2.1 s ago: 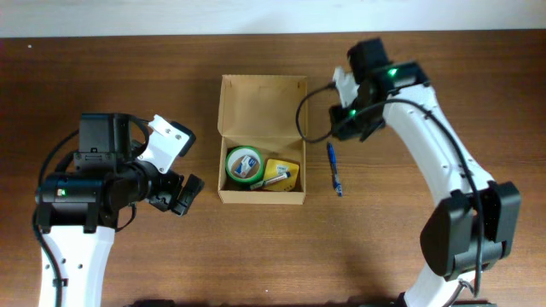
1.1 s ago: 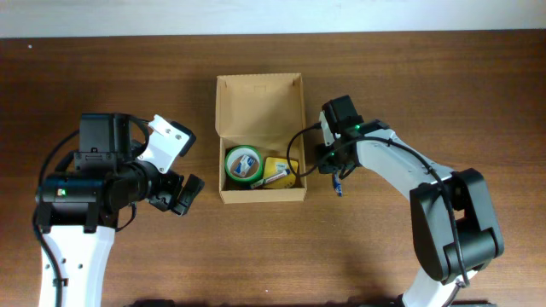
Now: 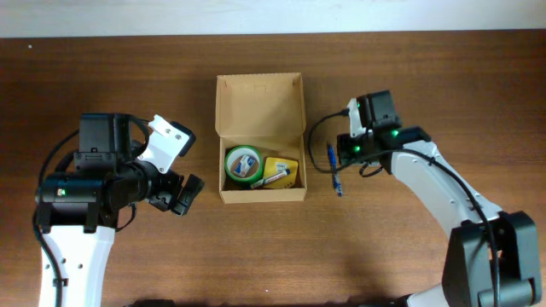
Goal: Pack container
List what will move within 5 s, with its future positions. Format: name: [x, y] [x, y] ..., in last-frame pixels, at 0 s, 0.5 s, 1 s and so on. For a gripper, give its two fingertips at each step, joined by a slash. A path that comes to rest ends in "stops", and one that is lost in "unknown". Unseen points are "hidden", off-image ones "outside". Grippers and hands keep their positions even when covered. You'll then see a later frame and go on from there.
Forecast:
blue pen: [334, 169] [334, 169] [334, 169] [334, 169] [334, 169] [335, 169] [317, 168] [286, 166] [261, 164] hidden hidden
robot's right gripper: [339, 150]/[350, 149] [336, 165]/[346, 164] [330, 171]/[340, 170] [332, 169]/[340, 168] [330, 170]/[333, 170] [333, 174]/[333, 174] [341, 130]/[341, 130] [294, 130]/[294, 130] [262, 169]/[262, 169] [264, 178]/[264, 178] [264, 184]/[264, 174]

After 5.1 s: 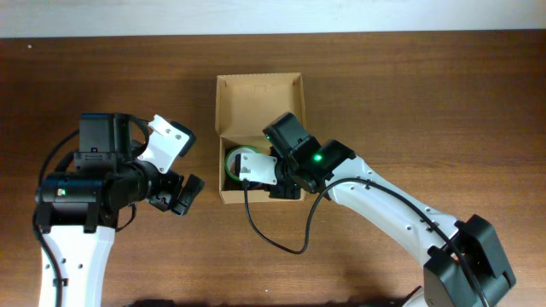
robot's left gripper: [162, 162]/[202, 186] [162, 162]/[202, 186] [156, 162]/[198, 186] [138, 162]/[183, 185] [147, 148]/[191, 171] [178, 120]/[217, 150] [188, 96]/[222, 110] [185, 80]/[185, 80] [200, 86]/[200, 86] [226, 99]/[226, 99] [235, 95]/[235, 95]
robot's right gripper: [264, 184]/[264, 174] [252, 155]/[252, 155] [257, 142]/[257, 142] [325, 136]/[325, 136] [334, 136]/[334, 136] [334, 137]/[334, 137] [322, 149]/[348, 139] [338, 107]/[338, 107] [316, 98]/[316, 98] [308, 103]/[308, 103] [296, 99]/[296, 99]

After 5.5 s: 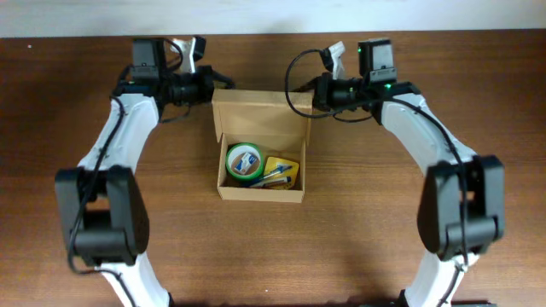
cardboard box with hinged lid: [262, 145] [262, 153] [261, 162] [261, 167] stops
robot's left gripper: [235, 83]/[235, 83] [234, 100]/[234, 100] [226, 135]/[226, 135] [228, 155]/[228, 155] [228, 160]/[228, 160] [208, 143]/[208, 143] [192, 210]/[192, 210] [170, 210]/[216, 233] [170, 210]/[216, 233] [142, 222]/[195, 243] [157, 195]/[208, 219]
robot's right gripper: [292, 94]/[292, 94] [294, 129]/[294, 129] [299, 164]/[299, 164] [295, 177]/[295, 177] [296, 181]/[296, 181] [316, 170]/[316, 170] [383, 244]/[383, 244] [367, 274]/[406, 246] stops

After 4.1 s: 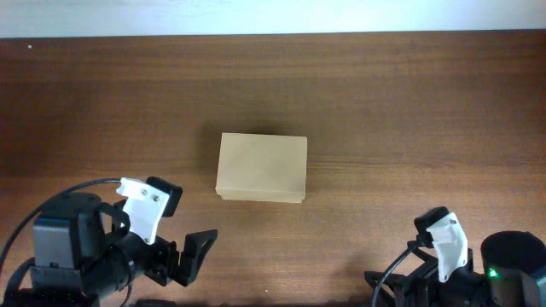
robot's left gripper: [170, 210]/[216, 233] [139, 222]/[193, 244] [166, 194]/[214, 217] [191, 207]/[229, 225] stops
robot's right gripper: [367, 274]/[406, 246] [367, 274]/[406, 246] [367, 275]/[406, 247] [367, 275]/[406, 247] [367, 275]/[406, 247] [367, 275]/[406, 247] [367, 275]/[406, 247] [367, 275]/[406, 247] [375, 234]/[420, 212] [348, 229]/[387, 213] [343, 235]/[379, 220]

